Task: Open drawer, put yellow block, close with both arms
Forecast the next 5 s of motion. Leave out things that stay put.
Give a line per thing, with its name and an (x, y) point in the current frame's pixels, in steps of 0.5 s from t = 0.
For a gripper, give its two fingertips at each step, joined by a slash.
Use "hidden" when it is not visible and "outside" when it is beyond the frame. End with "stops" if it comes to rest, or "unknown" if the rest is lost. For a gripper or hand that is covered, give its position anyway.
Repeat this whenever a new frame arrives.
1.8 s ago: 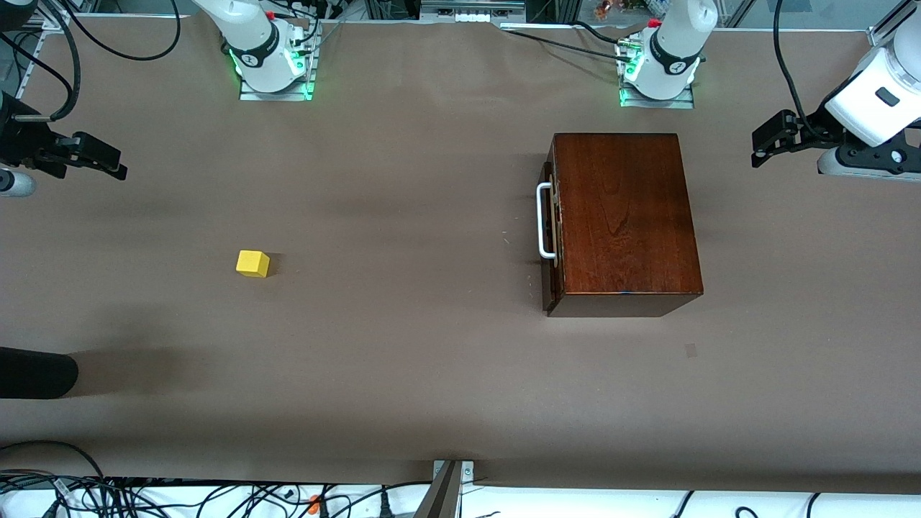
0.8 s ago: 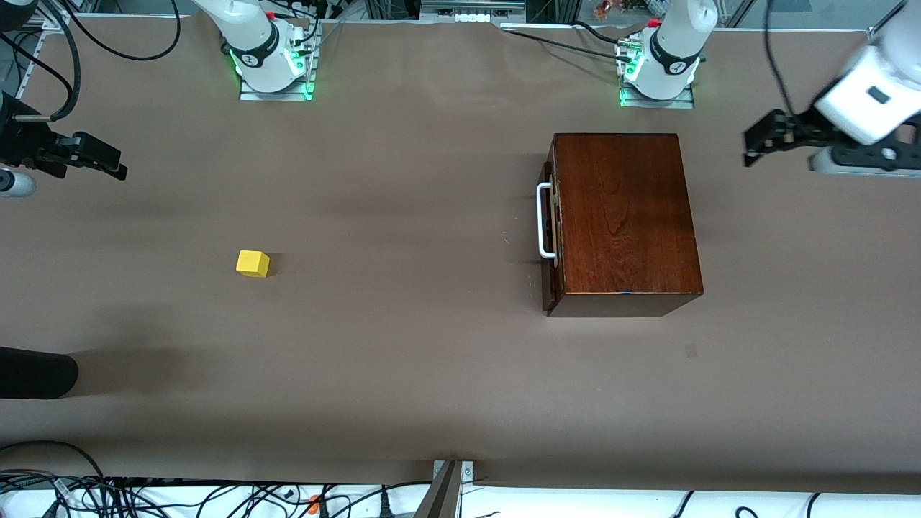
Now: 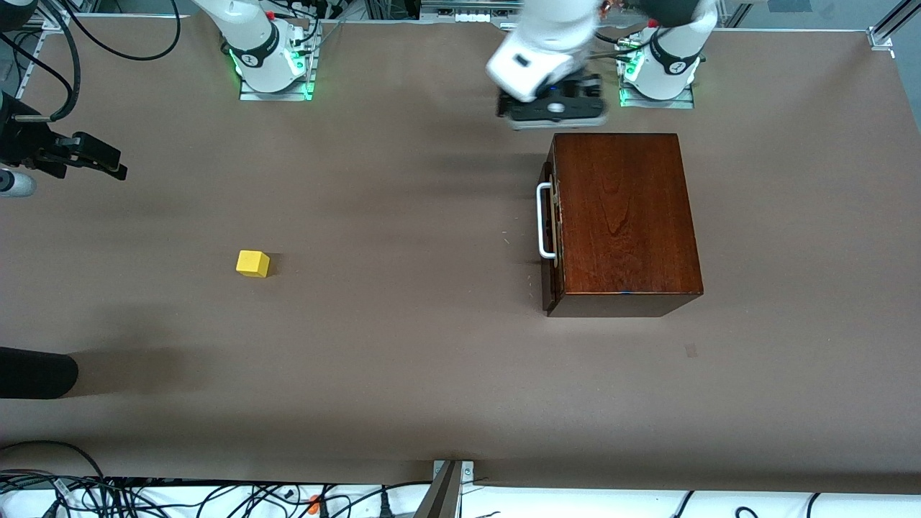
wooden drawer with white handle: (609, 223) (609, 223) (609, 223) (609, 223) (609, 223) (602, 223) (594, 223) (584, 223) (571, 223) (559, 223) (544, 223)
robot's left gripper: (518, 125)/(572, 123) (502, 168)/(551, 166) (504, 192)/(547, 192) (506, 207)/(547, 205) (505, 212)/(545, 211) (503, 219)/(543, 216) (492, 219)/(532, 217) (473, 219)/(512, 217) (462, 219)/(500, 217) (449, 218)/(488, 217) (435, 217)/(474, 217)

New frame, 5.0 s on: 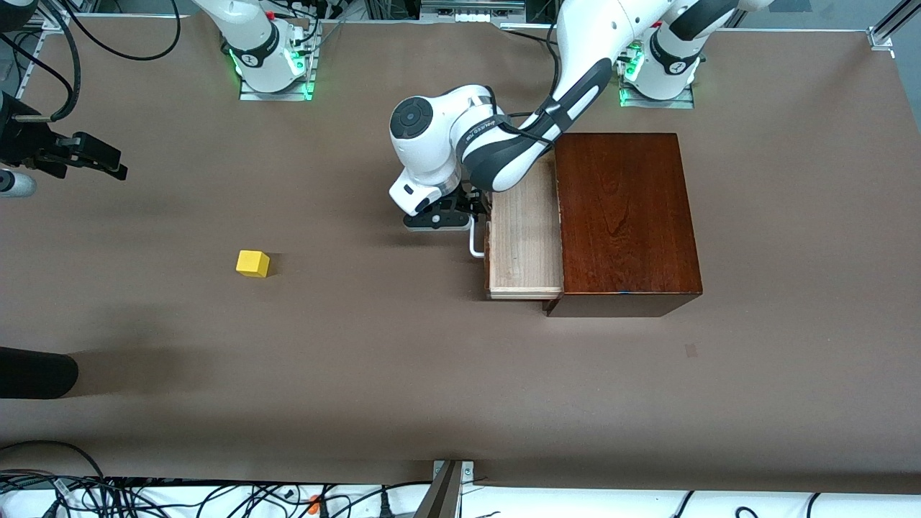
yellow block: (253, 263) (253, 263) (253, 263) (253, 263) (253, 263) (253, 263) (254, 263) (254, 263) (255, 263) (300, 256) (360, 245)
robot's left gripper: (435, 217)/(474, 217) (422, 216)/(461, 217) (415, 218)/(456, 217) (454, 199)/(502, 196) (561, 213)/(613, 210) (677, 199)/(733, 203) (748, 177)/(804, 184) (754, 179)/(813, 185) stops
robot's right gripper: (67, 173)/(122, 175) (67, 173)/(122, 175) (67, 173)/(122, 175) (67, 173)/(122, 175) (67, 173)/(123, 175) (129, 203)/(179, 205) (202, 258)/(243, 260) (229, 261)/(266, 262) (244, 265)/(268, 265) (251, 261)/(274, 262) (348, 241)/(370, 250)

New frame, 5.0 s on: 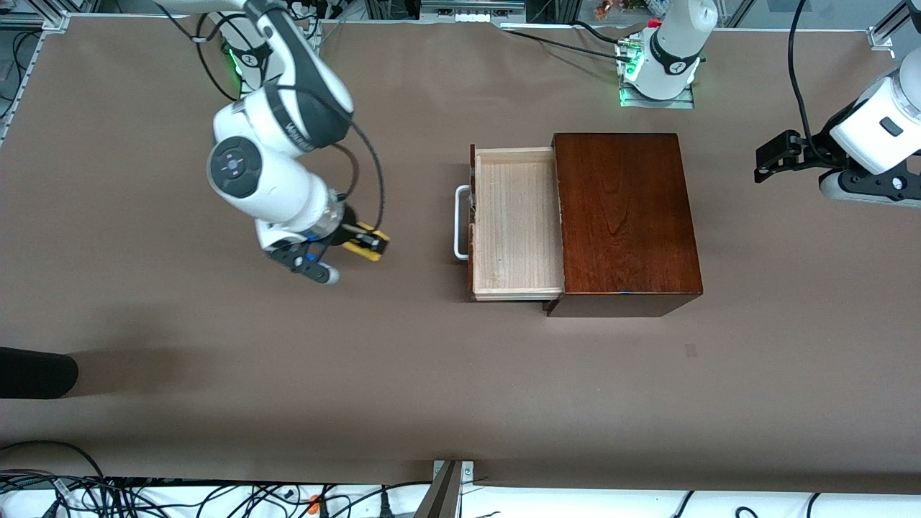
yellow block: (366, 243) (426, 224) (481, 206) (500, 196) stops
robot's left gripper: (758, 177)/(818, 183) (758, 177)/(818, 183) (758, 177)/(818, 183) (759, 177)/(819, 183) (758, 177)/(818, 184) (758, 177)/(819, 184) (747, 179)/(806, 187) (657, 170)/(712, 190) (532, 128)/(567, 167) (449, 136)/(454, 179) (450, 183)/(446, 222)
robot's right gripper: (355, 239)/(377, 249) (434, 206)/(450, 225) (475, 201)/(488, 220) (496, 185)/(508, 204) (496, 185)/(508, 204) (492, 182)/(510, 211) (431, 170)/(458, 205) (275, 179)/(318, 205) (155, 191)/(204, 203) (101, 187)/(154, 186) (81, 170)/(137, 169)

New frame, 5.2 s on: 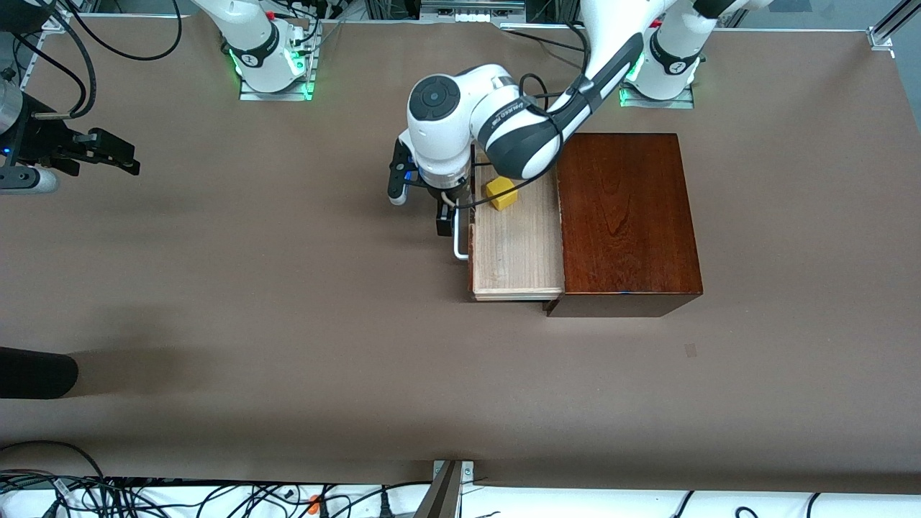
yellow block: (501, 191) (501, 191) (502, 191) (505, 191) (521, 191) (538, 191) hidden hidden hidden hidden hidden
wooden drawer with white handle: (530, 223) (530, 223) (531, 223) (534, 223) (551, 223) (570, 223) (585, 223) (599, 223) (605, 223) stops
robot's left gripper: (453, 192)/(448, 230) (456, 193)/(451, 230) (466, 189)/(462, 227) (470, 187)/(467, 225) (489, 192)/(487, 231) (505, 190)/(506, 229) (519, 191)/(522, 229) (535, 194)/(540, 232) (548, 193)/(554, 231) (534, 191)/(545, 228) (502, 167)/(542, 190)

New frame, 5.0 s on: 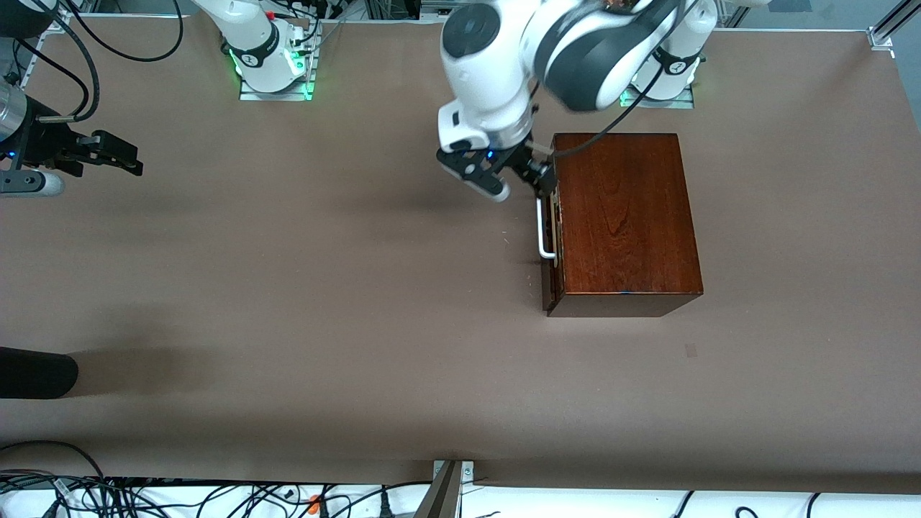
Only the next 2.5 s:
robot's left gripper: (501, 170)/(539, 194) (562, 180)/(619, 186) (661, 177)/(722, 174) (740, 174)/(802, 177) (761, 160)/(821, 164) (759, 160)/(819, 164)

